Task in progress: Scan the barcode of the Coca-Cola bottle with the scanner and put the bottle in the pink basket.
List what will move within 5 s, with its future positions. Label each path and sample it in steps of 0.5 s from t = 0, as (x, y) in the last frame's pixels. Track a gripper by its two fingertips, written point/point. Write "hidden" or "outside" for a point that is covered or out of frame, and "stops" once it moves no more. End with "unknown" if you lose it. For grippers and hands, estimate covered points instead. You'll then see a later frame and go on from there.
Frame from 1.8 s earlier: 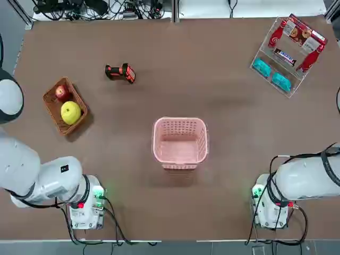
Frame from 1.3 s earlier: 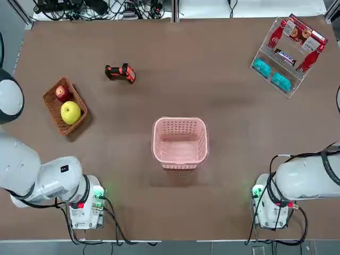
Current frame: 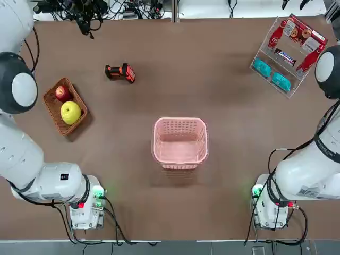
red Coca-Cola bottle: (276, 36) (276, 36) (276, 36) (276, 36) (276, 36) (276, 36) (276, 36) (276, 36) (276, 35) (277, 28) (272, 23)
left gripper: (93, 38)/(101, 22) (99, 48)/(108, 33) (106, 59)/(115, 44) (110, 69)/(119, 55) (111, 76)/(119, 62) (113, 80)/(119, 65) (113, 79)/(118, 67) (114, 79)/(118, 69) stops
right gripper: (283, 9)/(301, 9) (280, 16)/(296, 16) (277, 23)/(292, 24) (275, 28)/(288, 30) (275, 30)/(286, 31) (277, 28)/(284, 30) (278, 27)/(284, 29) (279, 27)/(284, 29) (279, 26)/(283, 29) (282, 17)/(287, 20) (278, 10)/(283, 13)

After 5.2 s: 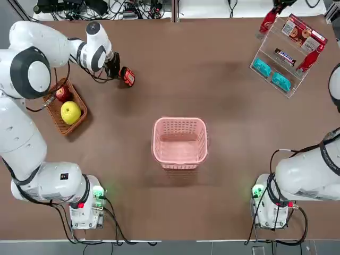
red Coca-Cola bottle: (268, 22) (236, 31) (214, 41) (190, 41) (176, 53) (171, 47) (169, 41) (168, 36) (169, 33) (170, 35) (172, 33)
black and orange barcode scanner: (121, 74) (120, 75) (124, 56) (130, 38) (139, 36) (142, 33) stops
left gripper: (114, 77)/(117, 70) (113, 77)/(116, 71) (116, 59)/(120, 53) (122, 43)/(124, 36) (130, 41)/(131, 33) (134, 38)/(135, 31) stops
right gripper: (274, 10)/(279, 12) (243, 19)/(248, 22) (221, 29)/(225, 33) (198, 30)/(201, 36) (184, 44)/(187, 49) (179, 37)/(182, 43) (177, 32)/(180, 38) (177, 27)/(180, 32) (178, 24)/(181, 30) (178, 26)/(181, 32) (181, 23)/(184, 29)

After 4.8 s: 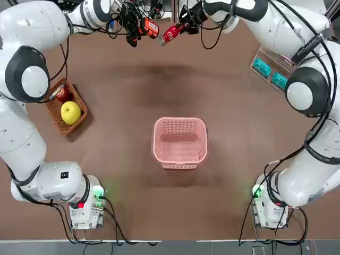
red Coca-Cola bottle: (172, 33) (173, 32) (176, 39) (187, 77) (189, 111) (180, 128) (177, 132) (176, 135) stops
black and orange barcode scanner: (143, 31) (142, 34) (138, 40) (128, 53) (123, 61) (122, 66) (121, 70) stops
left gripper: (135, 37)/(136, 30) (133, 39)/(135, 32) (129, 45)/(131, 38) (120, 58)/(122, 51) (115, 65)/(118, 59) (115, 70)/(117, 63) (115, 74)/(117, 67) (115, 74)/(117, 67) (114, 75)/(118, 66) (113, 76)/(120, 63) (108, 66)/(117, 52)
right gripper: (180, 24)/(183, 30) (182, 22)/(185, 28) (185, 26)/(189, 31) (192, 62)/(197, 65) (190, 97)/(196, 98) (178, 117)/(185, 118) (174, 124)/(181, 124) (174, 126)/(180, 126) (173, 127)/(181, 127) (170, 127)/(183, 126) (169, 114)/(187, 112)

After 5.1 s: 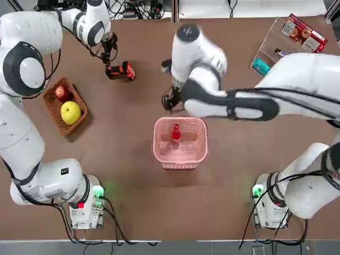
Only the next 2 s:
left gripper: (107, 63)/(116, 49) (76, 45)/(90, 34) (53, 20)/(68, 12) outside outside
right gripper: (168, 110)/(188, 108) (212, 41)/(231, 42) (263, 4)/(283, 6) (283, 7)/(304, 7) (284, 7)/(305, 8)

